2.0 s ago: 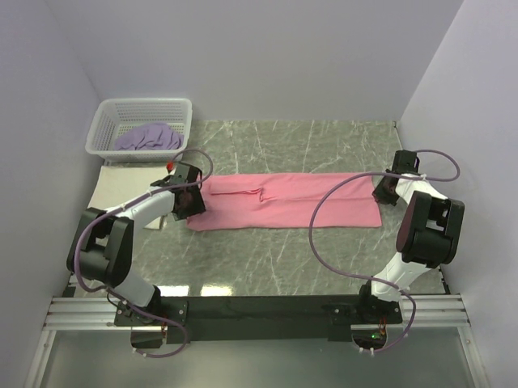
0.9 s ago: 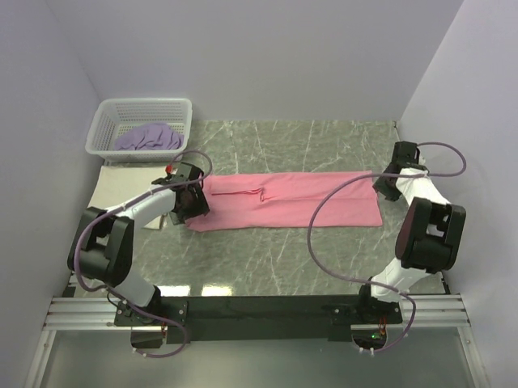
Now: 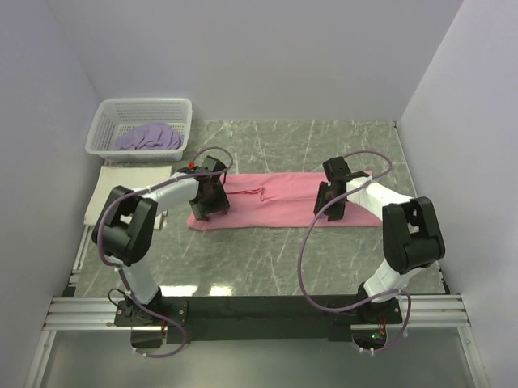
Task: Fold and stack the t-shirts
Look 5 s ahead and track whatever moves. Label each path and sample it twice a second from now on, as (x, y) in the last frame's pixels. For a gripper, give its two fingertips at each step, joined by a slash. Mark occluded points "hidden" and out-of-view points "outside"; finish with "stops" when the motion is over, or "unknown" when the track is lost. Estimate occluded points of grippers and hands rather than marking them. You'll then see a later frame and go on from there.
pink t-shirt: (285, 200) (289, 205) (287, 206) (287, 207) (287, 214) (262, 210) (255, 204) stops
robot's left gripper: (207, 219)/(225, 212) (212, 195)/(230, 191) (203, 190)/(227, 185) (222, 198)/(243, 191) (222, 182)/(244, 178) (212, 158)/(235, 156) (222, 148)/(244, 145) (226, 116)/(249, 111) (246, 211)/(263, 209) (275, 261)/(280, 262) (271, 277)/(272, 277)
robot's right gripper: (316, 216)/(327, 219) (306, 236)/(317, 237) (308, 221)/(319, 221) (316, 225)/(326, 226) (299, 241)/(308, 241) (246, 243)/(254, 242) (235, 236)/(243, 234) (264, 224)/(272, 223) (296, 244)/(301, 244) (296, 242)/(299, 243) (295, 247)/(296, 247)

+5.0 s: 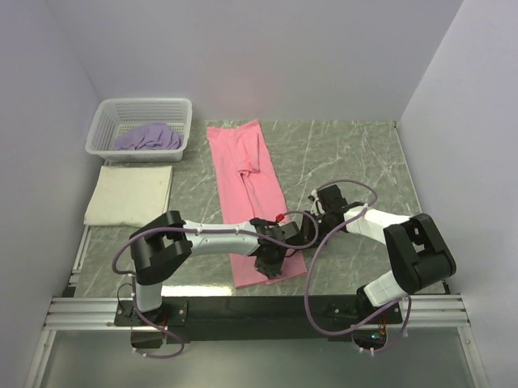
pink t-shirt: (255, 204) (253, 205) (253, 205) (253, 205) (253, 205) (253, 205) (253, 206) (254, 213) (249, 193) (247, 186) (247, 185)
robot's left gripper: (270, 277)/(271, 278) (266, 277)/(272, 279) (239, 270)/(260, 269) (217, 284)/(235, 279) (222, 285)/(234, 282) (226, 286)/(235, 284) (234, 285)/(234, 285) (235, 296)/(235, 296) (226, 231)/(226, 231) (213, 205)/(213, 205) (217, 197)/(217, 197)
robot's right gripper: (295, 247)/(297, 247) (303, 239)/(306, 240) (300, 249)/(315, 251) (297, 264)/(309, 265) (297, 273)/(305, 273) (296, 275)/(302, 275) (298, 275)/(298, 275) (307, 277)/(307, 277) (295, 224)/(295, 224) (280, 195)/(280, 195) (284, 189)/(284, 189)

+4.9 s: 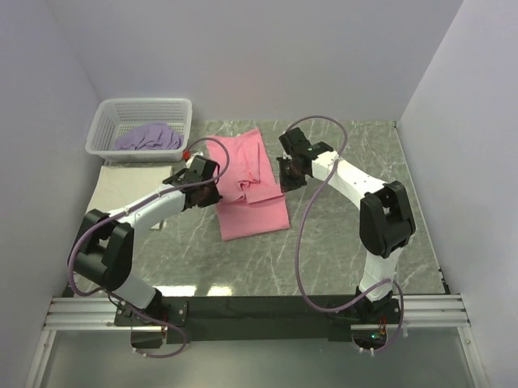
pink t-shirt: (247, 185) (247, 185) (247, 184) (247, 184) (247, 184) (248, 190) (248, 196) stops
robot's left gripper: (216, 200)/(216, 200) (217, 198)/(217, 198) (215, 199)/(219, 198) (213, 199)/(232, 191) (230, 228)/(240, 225) (223, 254)/(233, 252) (229, 243)/(235, 241) (223, 248)/(229, 245) (221, 200)/(226, 198) (217, 201)/(222, 198) (212, 223)/(233, 215)
robot's right gripper: (284, 190)/(284, 190) (283, 191)/(283, 191) (280, 188)/(283, 188) (274, 184)/(281, 184) (267, 205)/(272, 205) (276, 239)/(281, 239) (268, 239)/(273, 240) (277, 243)/(280, 245) (272, 187)/(274, 188) (277, 191)/(279, 192) (285, 195)/(297, 199)

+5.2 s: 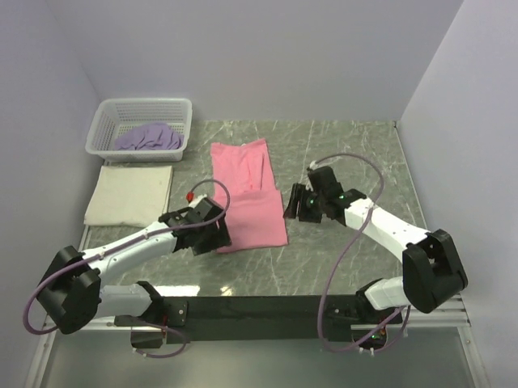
pink t-shirt: (248, 196) (248, 196) (248, 196) (248, 196) (248, 196) (248, 196) (248, 196) (247, 205) (253, 223) (261, 242) (259, 235)
robot's left gripper: (210, 249)/(229, 242) (208, 255)/(222, 250) (209, 252)/(223, 247) (214, 249)/(221, 246) (221, 247)/(221, 247) (221, 247)/(221, 247) (221, 247)/(221, 247) (215, 248)/(215, 248) (224, 273)/(224, 273) (234, 297)/(234, 297) (224, 262)/(224, 262)
robot's right gripper: (285, 216)/(299, 218) (287, 238)/(301, 239) (284, 240)/(298, 242) (282, 240)/(296, 242) (281, 242)/(295, 243) (282, 243)/(291, 244) (281, 244)/(282, 245) (289, 243)/(289, 243) (305, 254)/(305, 254) (316, 264)/(316, 264) (307, 242)/(307, 242)

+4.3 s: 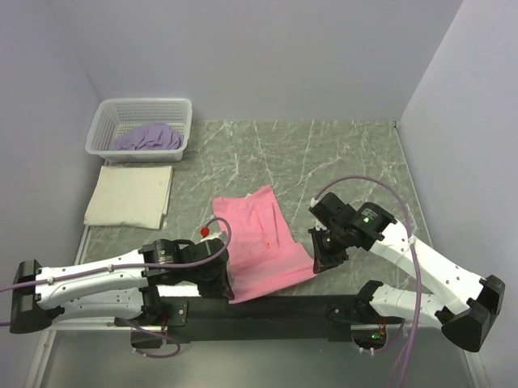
pink t-shirt: (261, 244) (260, 237) (258, 230) (256, 226) (254, 224) (254, 221) (256, 216) (257, 214) (257, 214) (255, 210) (254, 209)
robot's left gripper: (232, 297)/(232, 297) (229, 274)/(229, 274) (218, 243)/(218, 243) (212, 220)/(212, 220) (210, 214)/(210, 214) (215, 207)/(215, 207) (220, 194)/(220, 194) (210, 200)/(225, 196) (219, 198)/(230, 196) (229, 194)/(237, 193) (228, 190)/(246, 187)
robot's right gripper: (316, 270)/(316, 270) (311, 249)/(311, 249) (301, 224)/(301, 224) (292, 204)/(292, 204) (283, 196)/(283, 196) (285, 198)/(285, 198) (291, 196)/(291, 196) (289, 193)/(296, 194) (281, 194)/(287, 194) (275, 194)/(279, 194) (276, 184)/(280, 186)

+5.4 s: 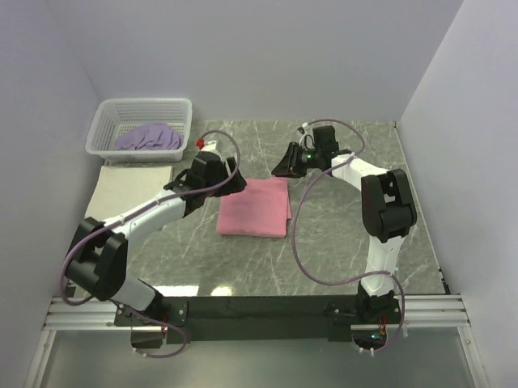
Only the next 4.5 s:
robot's left gripper: (227, 187)/(245, 184) (230, 224)/(236, 222) (227, 219)/(239, 216) (233, 180)/(236, 179) (225, 180)/(237, 175) (224, 211)/(232, 208) (229, 228)/(231, 227) (219, 233)/(237, 224) (213, 237)/(232, 228) (216, 234)/(233, 226)
robot's right gripper: (272, 173)/(275, 175) (272, 179)/(274, 181) (279, 170)/(280, 172) (275, 174)/(276, 175) (278, 179)/(280, 181) (258, 216)/(260, 217) (275, 231)/(275, 231) (290, 208)/(296, 209) (286, 206)/(294, 207) (275, 216)/(280, 216)

